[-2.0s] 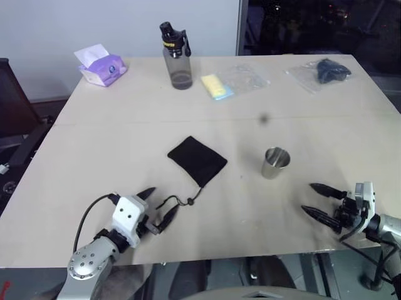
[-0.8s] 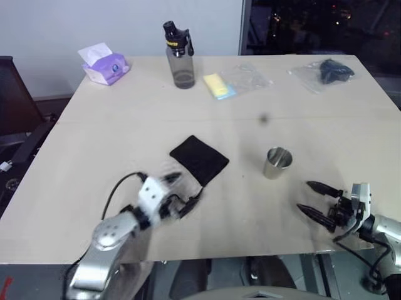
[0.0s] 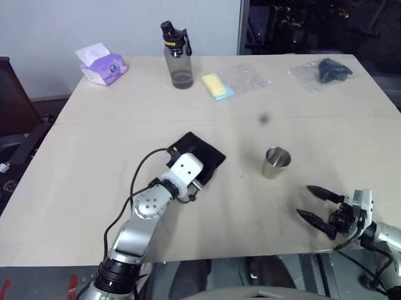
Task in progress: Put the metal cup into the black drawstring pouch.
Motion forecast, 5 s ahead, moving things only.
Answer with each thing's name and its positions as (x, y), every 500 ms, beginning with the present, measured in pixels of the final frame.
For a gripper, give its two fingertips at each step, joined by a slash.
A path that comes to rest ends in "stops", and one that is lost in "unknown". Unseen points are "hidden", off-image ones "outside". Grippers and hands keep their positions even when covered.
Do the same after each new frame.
black drawstring pouch: (196, 157) (196, 157) (196, 153) (193, 151) (209, 146) (214, 145) (219, 144) (217, 138) (220, 126) (227, 134) (231, 142)
metal cup: (276, 163) (276, 163) (276, 163) (276, 163) (282, 161) (283, 151) (246, 144) (237, 148) hidden hidden (237, 145)
left gripper: (195, 148)/(214, 168) (197, 149)/(216, 169) (190, 158)/(199, 166) (197, 154)/(203, 158) (211, 146)/(215, 149) (216, 144)/(220, 148) (221, 140)/(224, 143) (231, 142)/(233, 145) (237, 141)/(239, 144) (239, 149)/(241, 152) (234, 137)/(237, 140)
right gripper: (306, 187)/(296, 209) (313, 178)/(300, 199) (303, 182)/(291, 206) (298, 157)/(283, 188) (289, 162)/(283, 182) (286, 159)/(282, 164) (249, 154)/(244, 158) (238, 157)/(234, 162) (236, 143)/(233, 147) (231, 148)/(228, 154) (256, 144)/(248, 159)

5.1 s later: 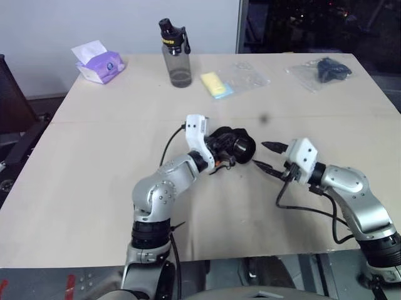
black drawstring pouch: (232, 144) (234, 138) (235, 134) (235, 129) (240, 123) (245, 117) (236, 115) (234, 118) (233, 120) (232, 117) (236, 115)
metal cup: (237, 145) (240, 139) (241, 137) hidden hidden hidden hidden hidden hidden hidden hidden
left gripper: (233, 134)/(236, 137) (237, 126)/(240, 129) (238, 122)/(241, 126) (237, 114)/(239, 119) (221, 102)/(231, 113) (207, 89)/(226, 110) (234, 77)/(248, 108) (237, 77)/(246, 106) (238, 79)/(245, 103) (242, 87)/(244, 93) (237, 97)/(244, 104)
right gripper: (261, 143)/(252, 160) (244, 160)/(234, 170) (237, 151)/(230, 156) (262, 122)/(258, 126) (267, 86)/(264, 91) (249, 61)/(246, 66) (234, 61)/(232, 66) (229, 64)/(227, 69) (228, 64)/(226, 69) (228, 60)/(226, 66) outside

